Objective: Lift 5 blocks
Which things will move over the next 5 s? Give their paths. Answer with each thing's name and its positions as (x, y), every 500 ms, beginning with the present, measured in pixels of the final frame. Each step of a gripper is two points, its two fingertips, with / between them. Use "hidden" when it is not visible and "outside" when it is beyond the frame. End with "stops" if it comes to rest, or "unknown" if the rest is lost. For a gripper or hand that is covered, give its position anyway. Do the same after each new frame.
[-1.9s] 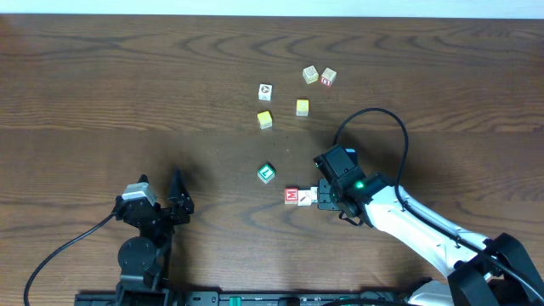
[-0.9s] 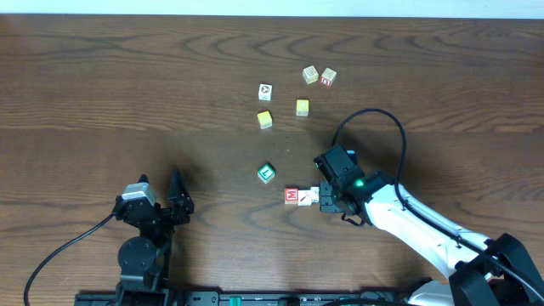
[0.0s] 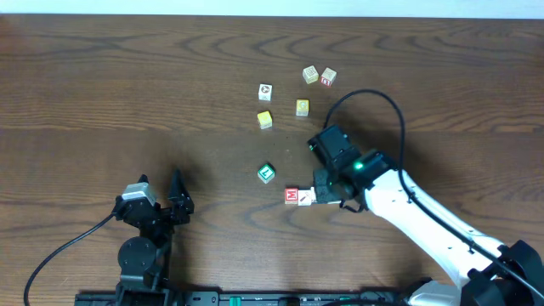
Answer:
robot's right gripper: (331, 187)/(331, 187) (310, 207)/(310, 207) (309, 210)/(309, 210) (307, 211)/(307, 211) (307, 208)/(307, 208) (308, 208)/(308, 208) (309, 210)/(309, 210) (309, 208)/(309, 208) (309, 207)/(309, 207) (304, 226)/(304, 226) (315, 201)/(315, 201)

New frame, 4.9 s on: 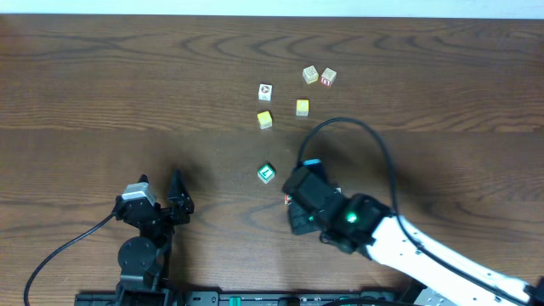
green letter block: (266, 173) (266, 173) (266, 174) (267, 186) (268, 192) hidden hidden hidden hidden hidden hidden
robot's right gripper: (300, 208)/(300, 208) (297, 171)/(319, 167) (260, 158)/(281, 149) (261, 175)/(275, 166) (258, 172)/(267, 166) (253, 190)/(254, 189) (244, 203)/(244, 203) (248, 197)/(248, 197) (251, 193)/(252, 193) (262, 194)/(262, 194) (262, 186)/(262, 186)

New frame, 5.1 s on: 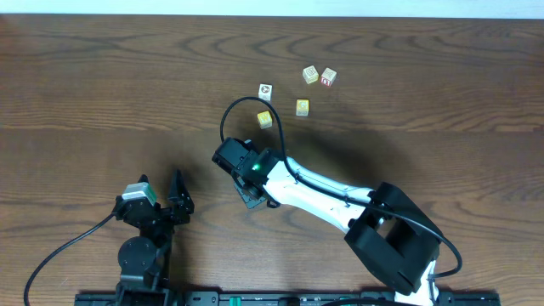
robot's right gripper: (263, 185)/(263, 185) (264, 181)/(264, 181) (272, 171)/(272, 171) (273, 176)/(273, 176) (275, 178)/(275, 178) (271, 185)/(271, 185) (263, 183)/(263, 183) (261, 196)/(261, 196) (267, 196)/(267, 196) (266, 192)/(266, 192) (269, 189)/(269, 189)

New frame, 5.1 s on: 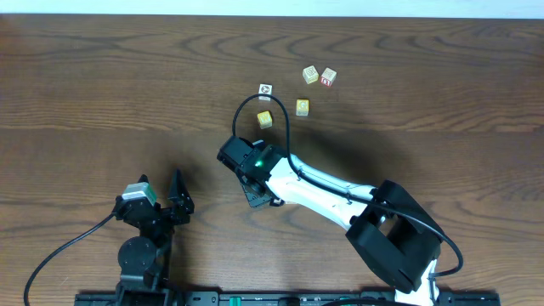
robot's right gripper: (269, 189)/(269, 189) (263, 181)/(263, 181) (272, 170)/(272, 170) (276, 177)/(276, 177) (278, 180)/(278, 180) (279, 183)/(279, 183) (279, 183)/(279, 183) (280, 184)/(280, 184) (279, 183)/(279, 183) (306, 164)/(306, 164) (348, 178)/(348, 178)

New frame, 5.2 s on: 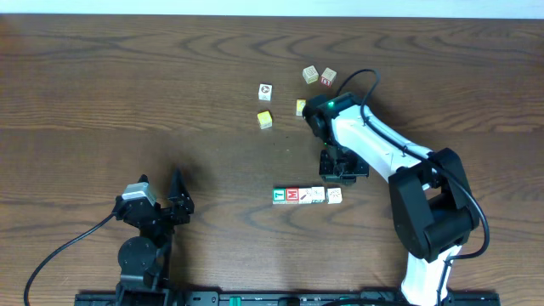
robot's right gripper: (351, 185)/(351, 185) (344, 204)/(344, 204) (342, 149)/(342, 149) (371, 205)/(371, 205) (342, 215)/(342, 215) (339, 211)/(339, 211) (336, 205)/(336, 205) (335, 204)/(335, 204) (348, 219)/(348, 219) (358, 202)/(358, 202) (349, 193)/(349, 193)

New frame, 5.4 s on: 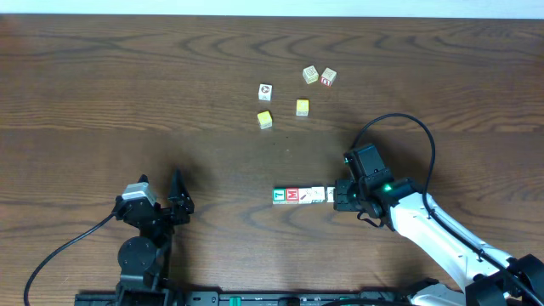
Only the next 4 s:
robot's left gripper: (146, 177)/(176, 171) (146, 177)/(176, 171) (146, 177)/(176, 171) (146, 177)/(176, 171) (146, 177)/(176, 171) (152, 176)/(182, 172) (152, 164)/(185, 161) (206, 174)/(207, 175) (203, 193)/(204, 193)
robot's right gripper: (343, 195)/(343, 195) (341, 196)/(341, 196) (339, 193)/(339, 193) (343, 194)/(343, 194) (352, 195)/(352, 195) (355, 195)/(357, 195) (351, 195)/(366, 196) (363, 197)/(363, 197) (364, 197)/(364, 197)

